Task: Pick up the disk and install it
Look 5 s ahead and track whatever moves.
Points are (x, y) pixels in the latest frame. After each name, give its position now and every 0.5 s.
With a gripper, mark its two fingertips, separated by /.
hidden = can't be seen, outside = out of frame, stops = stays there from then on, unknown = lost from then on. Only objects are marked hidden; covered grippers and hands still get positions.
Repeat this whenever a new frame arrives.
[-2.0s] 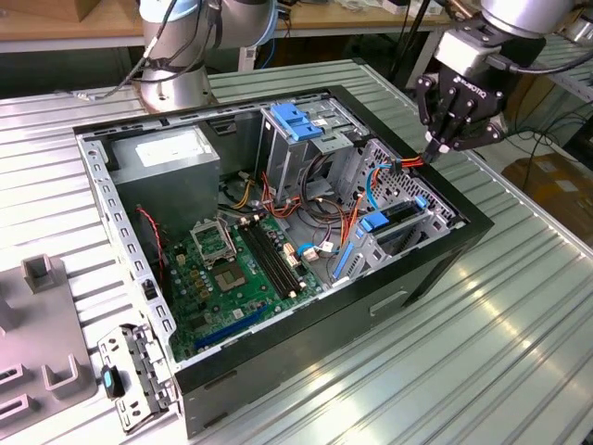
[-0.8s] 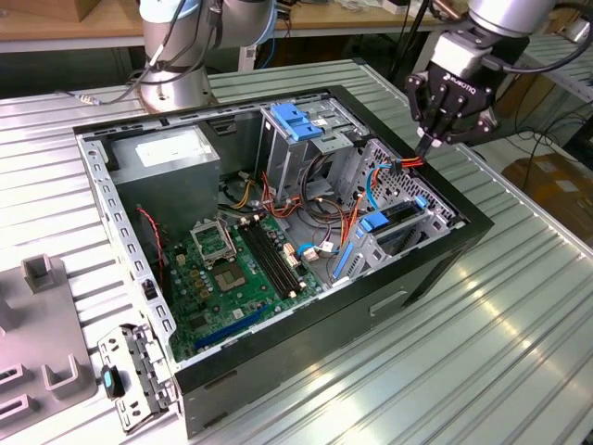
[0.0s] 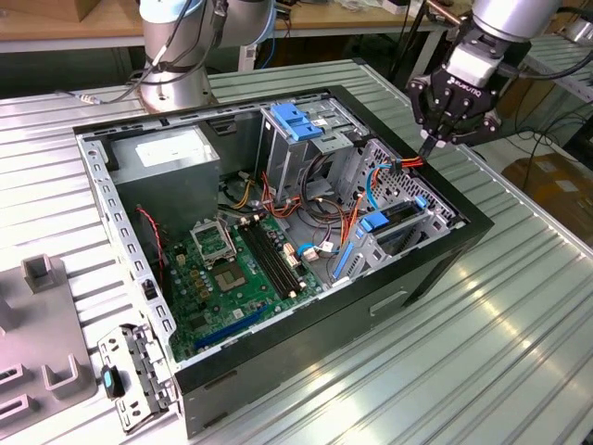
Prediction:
gripper: (426, 151)/(426, 151) (420, 150)/(429, 155) (415, 150)/(432, 157) (415, 151)/(432, 157) (413, 153)/(431, 157) (412, 155)/(429, 158) (412, 156)/(428, 158) (421, 152)/(426, 152) (425, 147)/(429, 148) stops

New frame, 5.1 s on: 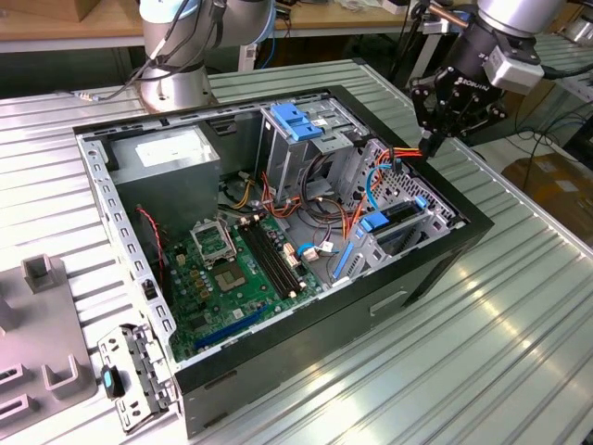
black SATA power connector with colored wires: (423, 151) (423, 152) (422, 152) (420, 153) (417, 154) (413, 156) (410, 159) (407, 161) (407, 164) (409, 167) (410, 170)
gripper: (425, 148)/(429, 149) (424, 148)/(429, 149) (423, 149)/(427, 150) (423, 149)/(427, 150) (418, 151)/(422, 152) (413, 152)/(417, 154) (412, 155)/(416, 157) (409, 157)/(414, 159) (408, 158)/(413, 160) (412, 163)/(416, 165) (415, 168)/(419, 171)

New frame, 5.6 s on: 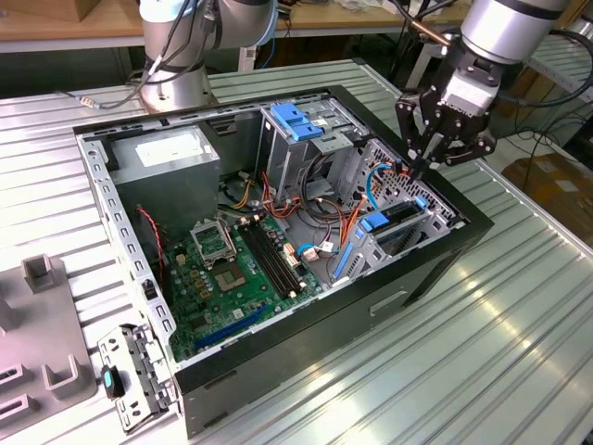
black SATA power connector with colored wires: (412, 173) (410, 176) (407, 178) (405, 179) (405, 181) stops
gripper: (414, 170)/(419, 172) (411, 172)/(416, 175) (408, 174)/(412, 176) (407, 175)/(412, 178) (407, 177)/(411, 180) stops

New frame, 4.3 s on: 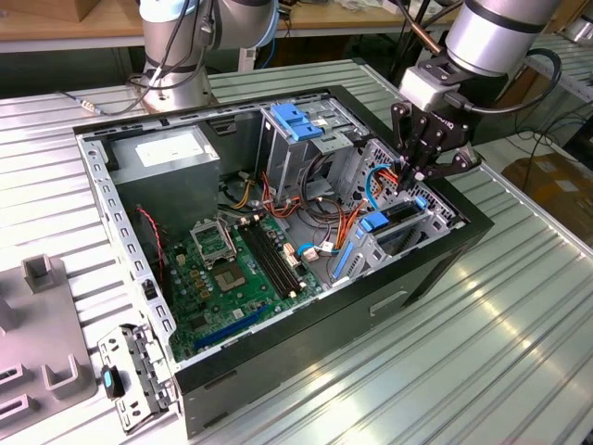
black SATA power connector with colored wires: (402, 184) (402, 184) (402, 184) (402, 184) (402, 185) (401, 186) (402, 187) (405, 195) stops
gripper: (406, 179)/(409, 183) (406, 179)/(409, 183) (406, 179)/(409, 183) (405, 180)/(409, 183) (405, 180)/(408, 183) (404, 180)/(408, 184) (407, 185)/(411, 188) (409, 192)/(412, 196) stops

